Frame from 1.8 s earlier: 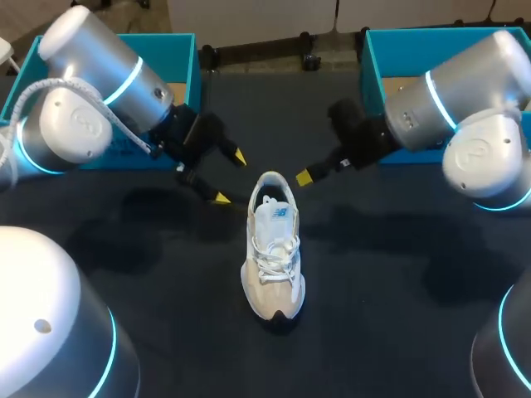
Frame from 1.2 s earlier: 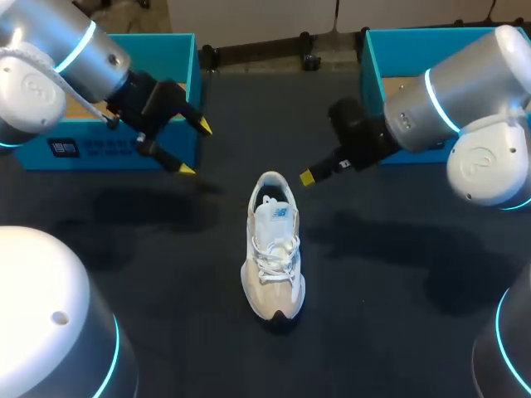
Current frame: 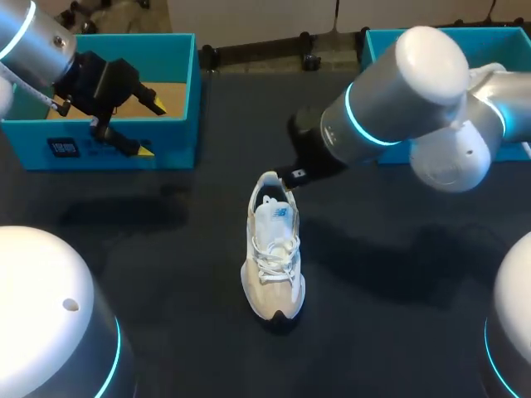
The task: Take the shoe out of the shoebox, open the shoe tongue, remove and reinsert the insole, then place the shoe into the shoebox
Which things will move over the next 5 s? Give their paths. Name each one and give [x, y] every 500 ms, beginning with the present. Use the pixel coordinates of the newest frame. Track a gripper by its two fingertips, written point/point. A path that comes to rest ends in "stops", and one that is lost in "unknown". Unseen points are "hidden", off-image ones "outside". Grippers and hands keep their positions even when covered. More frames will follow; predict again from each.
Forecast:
robot's right gripper: [285, 187]/[285, 187] [286, 186]/[286, 186] [278, 191]/[278, 191] [265, 205]/[265, 205] [268, 218]/[268, 218] [271, 226]/[271, 226] [265, 207]/[265, 207] [271, 217]/[271, 217] [270, 207]/[270, 207] [274, 217]/[274, 217] [275, 217]/[275, 217]

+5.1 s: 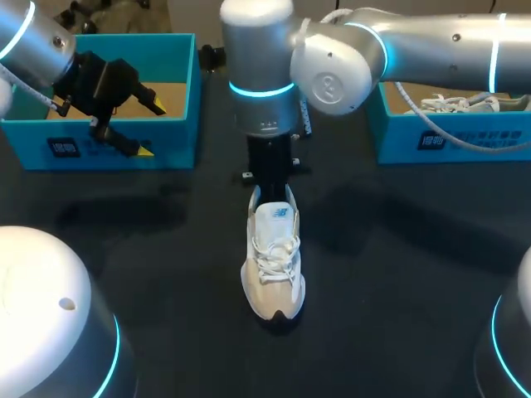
robot's right gripper: [275, 217]/[275, 217] [269, 222]/[272, 222] [250, 225]/[286, 224] [248, 222]/[292, 220] [251, 208]/[296, 205] [251, 208]/[290, 206] [263, 227]/[279, 227] [271, 223]/[281, 223] [268, 218]/[281, 217] [262, 200]/[280, 195] [249, 193]/[274, 171]

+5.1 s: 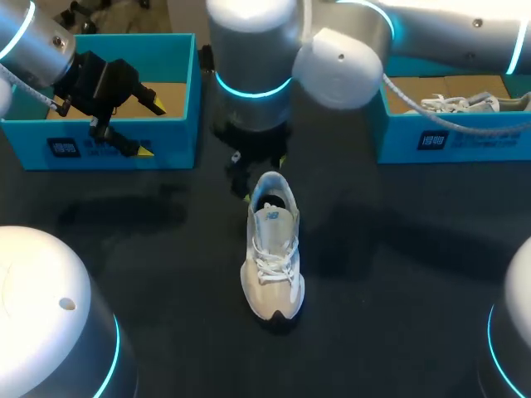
white sneaker: [273, 250] [273, 250] [273, 250] [273, 250] [273, 250] [273, 250] [272, 248] [266, 210] [268, 183] [270, 174] [271, 167]
robot's right gripper: [247, 197]/[274, 168] [254, 195]/[270, 158] [266, 192]/[275, 155] [273, 199]/[280, 163] [274, 200]/[279, 172] [277, 193]/[279, 178] [277, 186]/[278, 181] [283, 152]/[285, 147] [282, 121]/[285, 116] [285, 101]/[288, 96] [285, 101]/[288, 96]

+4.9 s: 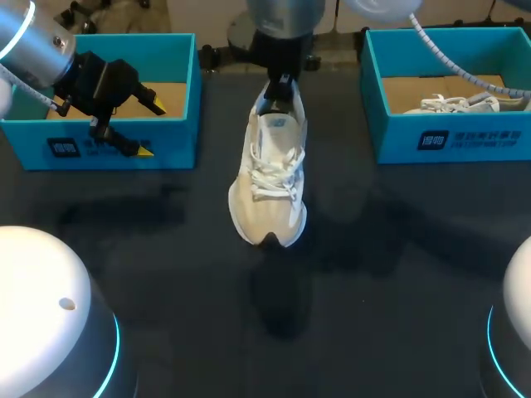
white sneaker: [271, 167] [271, 167] [320, 142] [369, 117] [412, 94] [431, 81] [449, 71] [477, 60] [506, 45] [500, 44] [493, 44]
robot's right gripper: [285, 101]/[288, 96] [285, 101]/[288, 96] [300, 81]/[302, 75] [354, 61]/[355, 56] [411, 35]/[411, 30] [430, 19]/[430, 14] [430, 19]/[431, 14] [468, 11]/[468, 6] outside [517, 2]/outside [527, 3]/outside

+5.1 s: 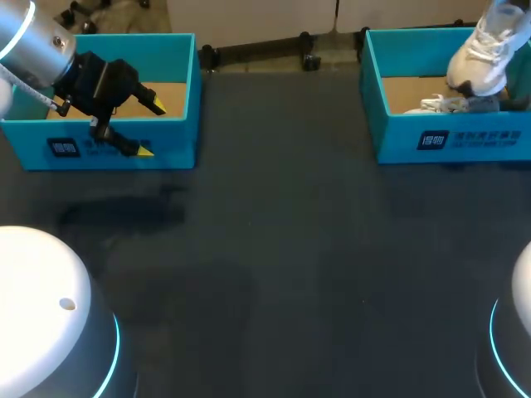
white sneaker: [492, 44] [477, 35] [472, 24] [469, 22] [467, 22] [464, 33] [459, 44] [456, 50] [454, 58] [454, 65] [453, 73]
robot's right gripper: [527, 2]/outside outside outside outside outside outside [524, 37]/[529, 37] [519, 43]/[524, 42] [517, 50]/[523, 50] [518, 58]/[524, 57] [515, 67]/[520, 67]

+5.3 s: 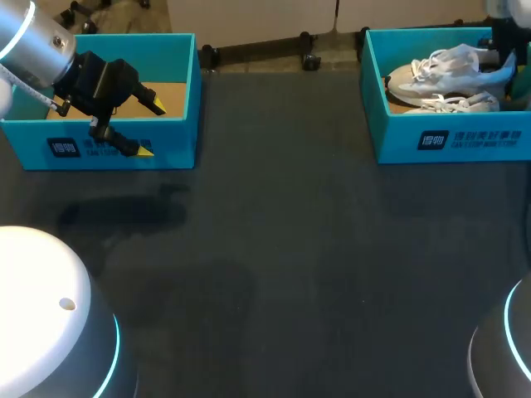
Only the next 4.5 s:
robot's left gripper: [162, 116]/[151, 154] [162, 116]/[151, 154] [162, 116]/[151, 154] [162, 116]/[151, 154] [162, 116]/[151, 154] [162, 116]/[151, 154] [162, 116]/[151, 154] [162, 116]/[151, 154] [162, 116]/[151, 154] [156, 103]/[163, 137]
robot's right gripper: [513, 72]/[518, 72] [512, 76]/[518, 76] [507, 72]/[523, 71] [505, 58]/[523, 58] [499, 47]/[521, 48] [481, 36]/[519, 39] [471, 33]/[512, 36] [460, 38]/[502, 42] [462, 36]/[504, 43] [468, 47]/[512, 47]

